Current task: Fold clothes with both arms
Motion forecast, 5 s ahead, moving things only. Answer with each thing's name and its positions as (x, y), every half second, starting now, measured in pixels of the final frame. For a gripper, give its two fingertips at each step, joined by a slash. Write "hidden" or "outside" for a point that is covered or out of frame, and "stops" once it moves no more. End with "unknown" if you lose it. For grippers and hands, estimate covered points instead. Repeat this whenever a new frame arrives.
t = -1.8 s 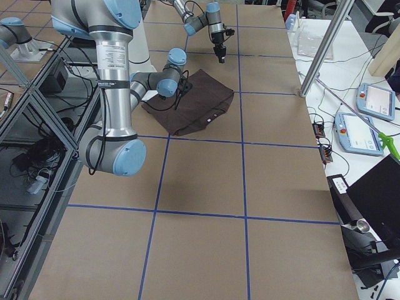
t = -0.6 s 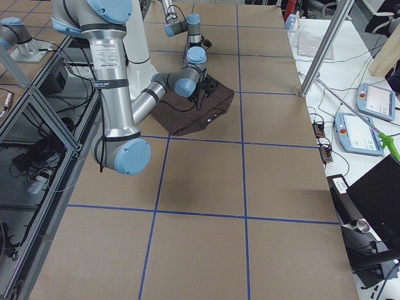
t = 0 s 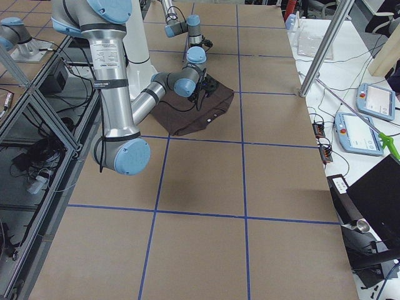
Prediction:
dark brown shirt: (190, 103) (190, 103) (201, 99) (214, 95) (227, 91) stops
robot's left gripper: (198, 71)/(200, 72) (201, 71)/(201, 71) (217, 64)/(217, 64) (252, 63)/(252, 63) (254, 59)/(256, 60) (248, 55)/(250, 56) (247, 55)/(250, 56) (247, 56)/(250, 56) (247, 55)/(250, 56) (247, 55)/(250, 56) (232, 58)/(235, 58)
robot's right gripper: (205, 91)/(195, 102) (206, 92)/(195, 103) (207, 91)/(196, 102) (209, 89)/(199, 100) (205, 87)/(196, 97) (202, 93)/(193, 101) (199, 95)/(191, 102) (197, 97)/(190, 103) (194, 100)/(191, 103) (193, 100)/(192, 101) (192, 96)/(192, 96)

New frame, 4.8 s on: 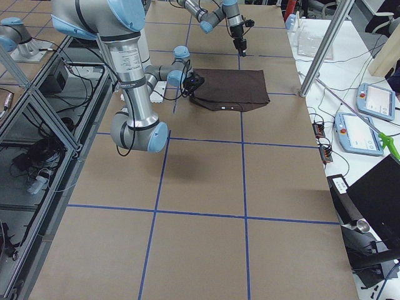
robot's left gripper: (241, 56)/(244, 57) (210, 63)/(213, 64) (196, 67)/(199, 69) (195, 68)/(197, 69) (192, 69)/(194, 71) (191, 70)/(191, 70) (186, 61)/(186, 61) (206, 58)/(206, 58) (227, 58)/(227, 59) (241, 64)/(241, 65) (254, 57)/(259, 59)
robot's right gripper: (192, 97)/(192, 97) (192, 95)/(192, 95) (192, 95)/(192, 95) (192, 95)/(192, 95) (192, 94)/(192, 94) (192, 93)/(192, 93) (187, 89)/(186, 89) (209, 82)/(209, 82) (232, 82)/(232, 82) (247, 86)/(246, 87) (271, 92)/(265, 98)

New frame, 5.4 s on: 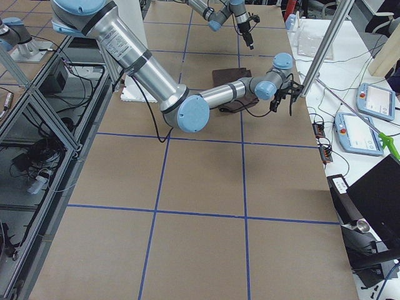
robot's left gripper: (249, 46)/(252, 50) (255, 16)/(253, 22) outside outside/(235, 3) outside/(227, 5) outside/(228, 3) stops
robot's right gripper: (283, 100)/(275, 112) (293, 134)/(292, 150) (275, 150)/(276, 169) (254, 164)/(256, 183) (250, 169)/(251, 188) (248, 170)/(250, 190) (248, 168)/(249, 187) (246, 167)/(247, 186) (241, 164)/(243, 183) (240, 163)/(242, 183) (242, 159)/(245, 178)

